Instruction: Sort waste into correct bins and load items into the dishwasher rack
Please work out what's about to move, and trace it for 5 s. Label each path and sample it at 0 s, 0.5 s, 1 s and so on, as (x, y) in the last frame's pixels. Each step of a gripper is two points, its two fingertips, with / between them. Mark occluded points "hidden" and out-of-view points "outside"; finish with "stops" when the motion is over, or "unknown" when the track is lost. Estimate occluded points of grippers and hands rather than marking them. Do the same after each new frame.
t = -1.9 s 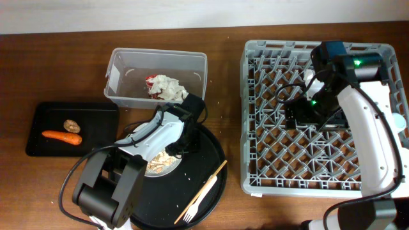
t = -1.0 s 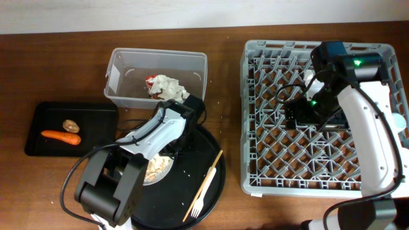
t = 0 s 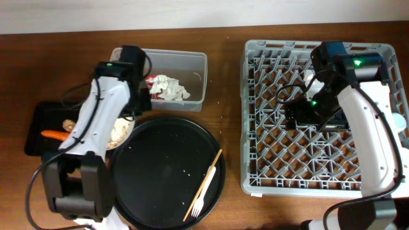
white plate: (105, 121) (98, 114) (92, 110) (100, 117) (118, 129) (136, 141) (147, 151) (150, 155) (150, 155) (152, 164) (250, 90)
rice and food scraps: (112, 130) (97, 131) (91, 134) stops
robot's left gripper: (137, 114)/(137, 114) (118, 103)/(118, 103) (106, 100)/(106, 100) (74, 92)/(74, 92) (85, 94)/(85, 94) (177, 142)/(177, 142) (162, 149)/(177, 152) (121, 148)/(142, 145) (83, 163)/(104, 148) stops
robot's right gripper: (288, 129)/(322, 130) (288, 129)/(322, 131) (288, 129)/(322, 131) (288, 129)/(322, 131) (288, 129)/(322, 131) (288, 130)/(322, 132) (288, 131)/(322, 132) (268, 133)/(300, 133) (165, 159)/(190, 146) (178, 154)/(179, 154) (317, 80)/(317, 80)

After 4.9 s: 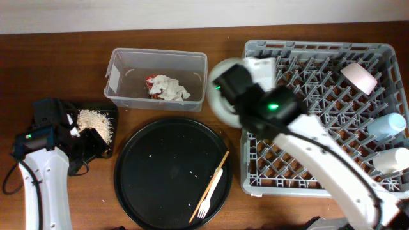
white plate: (231, 93) (327, 80) (339, 80) (332, 83) (321, 83) (318, 83) stops
white plastic fork: (210, 194) (210, 194) (210, 194) (210, 194) (210, 194) (210, 194) (210, 194) (210, 194) (228, 174) (247, 154) (255, 144)
wooden chopstick: (209, 187) (209, 187) (209, 187) (209, 187) (209, 187) (209, 187) (209, 187) (209, 187) (228, 169) (246, 151) (258, 140)
robot's right gripper: (272, 91)/(272, 91) (391, 79)/(391, 79) (337, 85)/(343, 86) (361, 83)/(361, 83) (345, 83)/(345, 83) (326, 85)/(329, 86) (253, 136)/(270, 136) (203, 186)/(222, 184) (210, 175)/(211, 175) (223, 145)/(224, 145) (251, 135)/(260, 135)

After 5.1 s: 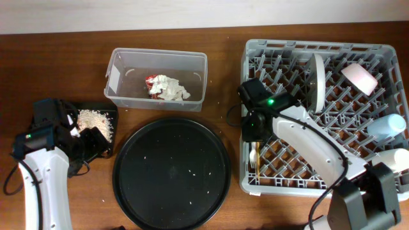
robot's left gripper: (83, 165)/(106, 146) (121, 152)/(155, 151) (101, 158)/(139, 156) (101, 158)/(139, 156) (101, 159)/(139, 157) (101, 159)/(139, 157) (101, 159)/(139, 157) (100, 165)/(138, 162) (107, 141)/(142, 141) (115, 144)/(149, 148) (115, 144)/(149, 148)
robot's right gripper: (252, 135)/(264, 134) (315, 113)/(342, 122) (311, 144)/(346, 152) (305, 146)/(341, 151) (291, 137)/(327, 131) (282, 142)/(316, 136) stops

